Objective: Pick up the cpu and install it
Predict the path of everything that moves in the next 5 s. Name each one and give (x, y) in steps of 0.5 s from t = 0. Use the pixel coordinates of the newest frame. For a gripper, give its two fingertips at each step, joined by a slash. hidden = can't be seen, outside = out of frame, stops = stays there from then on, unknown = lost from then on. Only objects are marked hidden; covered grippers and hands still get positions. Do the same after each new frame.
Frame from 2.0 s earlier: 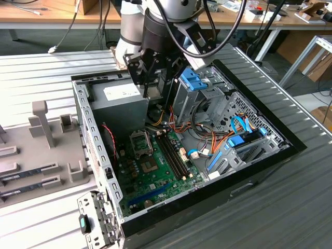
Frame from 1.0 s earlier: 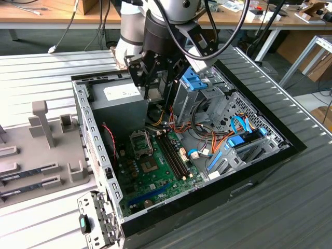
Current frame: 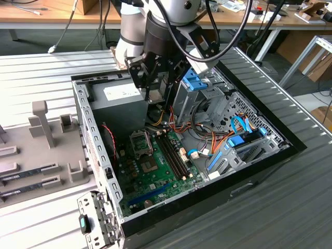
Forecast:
silver square CPU chip: (155, 96) (156, 98) (157, 100) (158, 101) (159, 102) (159, 103) (160, 104) (160, 105) (161, 106) stops
gripper: (162, 94)/(146, 97) (163, 97)/(148, 100) (164, 98)/(149, 101) (165, 99)/(149, 102) (165, 100)/(150, 103) (166, 101)/(150, 104) (166, 102)/(151, 105) (167, 103)/(151, 106) (167, 104)/(152, 107) stops

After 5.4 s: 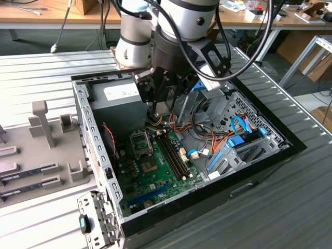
silver square CPU chip: (162, 109) (163, 110) (163, 111) (164, 112) (164, 113) (165, 115) (165, 116) (165, 118) (166, 119) stops
gripper: (168, 107)/(153, 110) (169, 108)/(153, 111) (169, 109)/(154, 112) (170, 110)/(154, 113) (170, 111)/(155, 114) (171, 112)/(155, 116) (171, 114)/(156, 117) (172, 116)/(156, 119) stops

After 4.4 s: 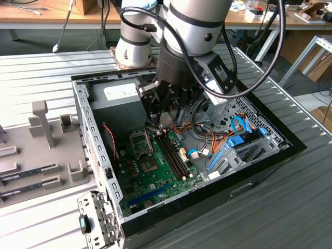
silver square CPU chip: (166, 120) (166, 121) (167, 121) (167, 123) (167, 123) (167, 124) (168, 125) (168, 126) (168, 127) stops
gripper: (172, 117)/(157, 121) (172, 118)/(157, 122) (173, 119)/(157, 123) (173, 120)/(157, 124) (173, 120)/(157, 124) (173, 121)/(158, 125) (174, 123)/(158, 126) (174, 123)/(158, 127) (174, 124)/(158, 128) stops

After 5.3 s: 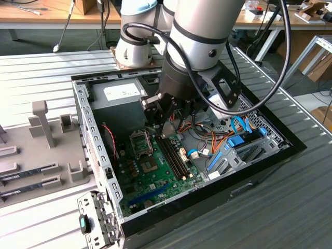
silver square CPU chip: (169, 130) (169, 131) (169, 132) (169, 132) (169, 133) (169, 134) (169, 135) stops
gripper: (175, 127)/(159, 131) (175, 127)/(159, 131) (175, 128)/(159, 132) (175, 129)/(160, 133) (175, 130)/(160, 134) (175, 130)/(160, 134) (175, 131)/(160, 135) stops

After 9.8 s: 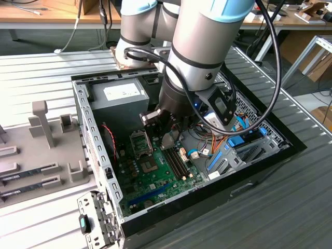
silver square CPU chip: (168, 141) (168, 141) (167, 140) (164, 136) (162, 132) (162, 132) (162, 133) stops
gripper: (174, 138)/(159, 142) (173, 138)/(158, 143) (172, 136)/(157, 141) (169, 131)/(154, 135) (168, 129)/(153, 133) (168, 129)/(153, 133) stops

